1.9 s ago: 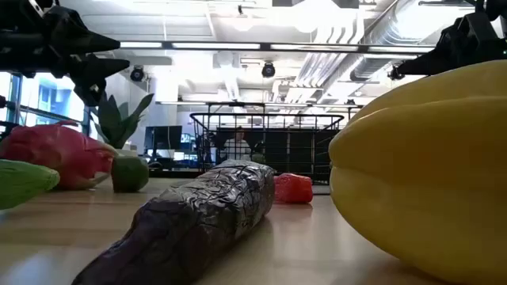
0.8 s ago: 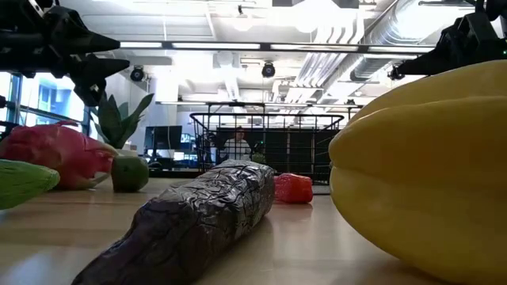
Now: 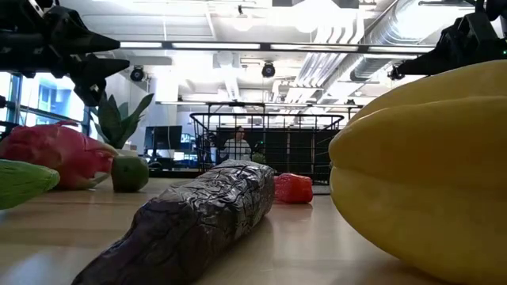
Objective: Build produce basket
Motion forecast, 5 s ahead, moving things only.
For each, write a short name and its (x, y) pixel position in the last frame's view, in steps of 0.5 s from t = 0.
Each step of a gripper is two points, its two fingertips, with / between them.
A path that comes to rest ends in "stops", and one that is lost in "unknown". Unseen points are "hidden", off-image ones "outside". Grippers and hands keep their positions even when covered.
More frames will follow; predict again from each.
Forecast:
robot's left gripper: (129, 64)/(121, 48) (129, 64)/(121, 48) (129, 63)/(121, 48) (134, 71)/(130, 55) (137, 63)/(136, 47) (127, 69)/(131, 57) (99, 93)/(108, 84) (81, 105)/(99, 95) (71, 119)/(103, 109) (65, 129)/(99, 122) (50, 136)/(83, 133)

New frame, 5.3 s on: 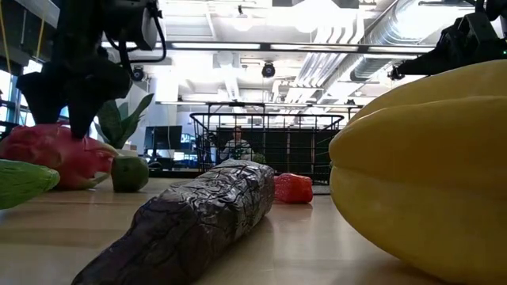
pink dragon fruit: (55, 157) (55, 158) (61, 154) (94, 127) (157, 77) (204, 68) (217, 85) (223, 109) (228, 132) (229, 138) (228, 138)
black wire basket: (266, 148) (266, 148) (266, 148) (266, 148) (266, 148) (266, 148) (262, 148) (256, 148) (250, 148) (247, 148) (245, 148)
robot's left gripper: (47, 141)/(78, 141) (39, 154)/(66, 161) (49, 156)/(66, 162) (84, 127)/(103, 124) (149, 75)/(166, 66) (198, 65)/(214, 55) (219, 99)/(236, 91) (219, 125)/(237, 120) (215, 136)/(238, 131) (212, 136)/(239, 130) (211, 136)/(242, 129)

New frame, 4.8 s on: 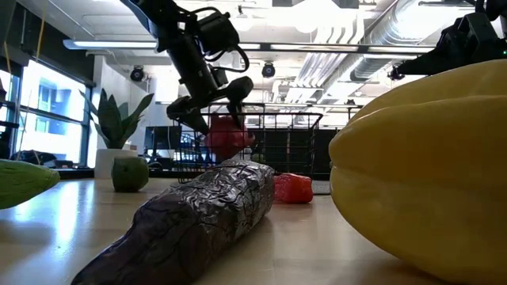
pink dragon fruit: (228, 139) (228, 138) (222, 131) (214, 130) (218, 141) (222, 158) stops
robot's left gripper: (212, 135)/(241, 129) (211, 136)/(242, 128) (203, 124)/(233, 118) (197, 127)/(227, 119) (194, 123)/(223, 116) (199, 121)/(226, 112) (223, 106)/(245, 89) (234, 93)/(257, 70) (232, 77)/(258, 47) (205, 60)/(233, 33) (178, 64)/(207, 47)
robot's right gripper: (394, 73)/(390, 94) (394, 73)/(390, 94) (394, 73)/(390, 94) (394, 73)/(390, 94) (394, 73)/(390, 94) (394, 73)/(390, 94) (394, 73)/(390, 94) (394, 73)/(390, 94) (394, 71)/(389, 92) (391, 36)/(388, 63) (395, 29)/(402, 49)

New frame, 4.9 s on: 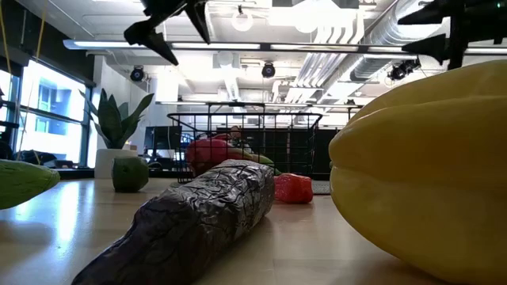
robot's right gripper: (395, 24)/(399, 47) (397, 37)/(411, 52) (392, 37)/(411, 50) (384, 54)/(407, 65) (385, 81)/(410, 87) (393, 109)/(412, 111) (395, 137)/(412, 136) (383, 148)/(401, 145) (366, 149)/(385, 147) (367, 158)/(385, 157) (370, 163)/(386, 162)

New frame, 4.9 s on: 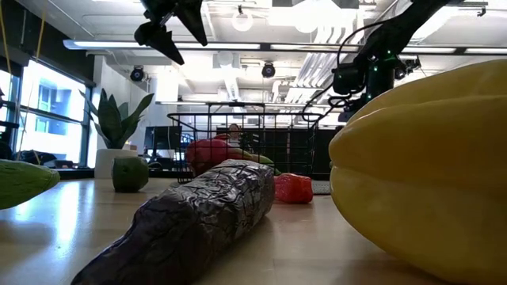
pink dragon fruit: hidden hidden hidden hidden (336, 93) (318, 70) (290, 41) (268, 55) (259, 90) (252, 114) (249, 125)
robot's right gripper: (369, 163)/(387, 162) (374, 166)/(382, 166) (376, 151)/(381, 151) (369, 136)/(373, 137) (350, 98)/(354, 100) (318, 60)/(321, 64) (296, 19)/(298, 24) (270, 30)/(272, 35) (262, 75)/(265, 79) (249, 95)/(252, 97) (250, 111)/(253, 112)

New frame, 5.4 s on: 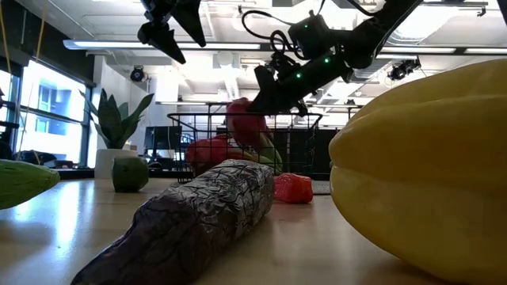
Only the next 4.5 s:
pink dragon fruit: (250, 130) (246, 127) (242, 119) (247, 139) (255, 157) stops
robot's left gripper: (185, 63)/(203, 48) (185, 63)/(203, 48) (185, 63)/(203, 48) (185, 63)/(203, 48) (185, 63)/(203, 48) (182, 63)/(196, 45) (156, 58)/(170, 32) (130, 38)/outside (97, 25)/outside (57, 33)/outside
robot's right gripper: (248, 110)/(255, 114) (242, 102)/(253, 109) (238, 93)/(249, 100) (234, 90)/(248, 101) (232, 80)/(246, 90) (242, 63)/(258, 76) (255, 35)/(271, 49) (272, 30)/(285, 45) (299, 18)/(307, 37) (332, 5)/(338, 23)

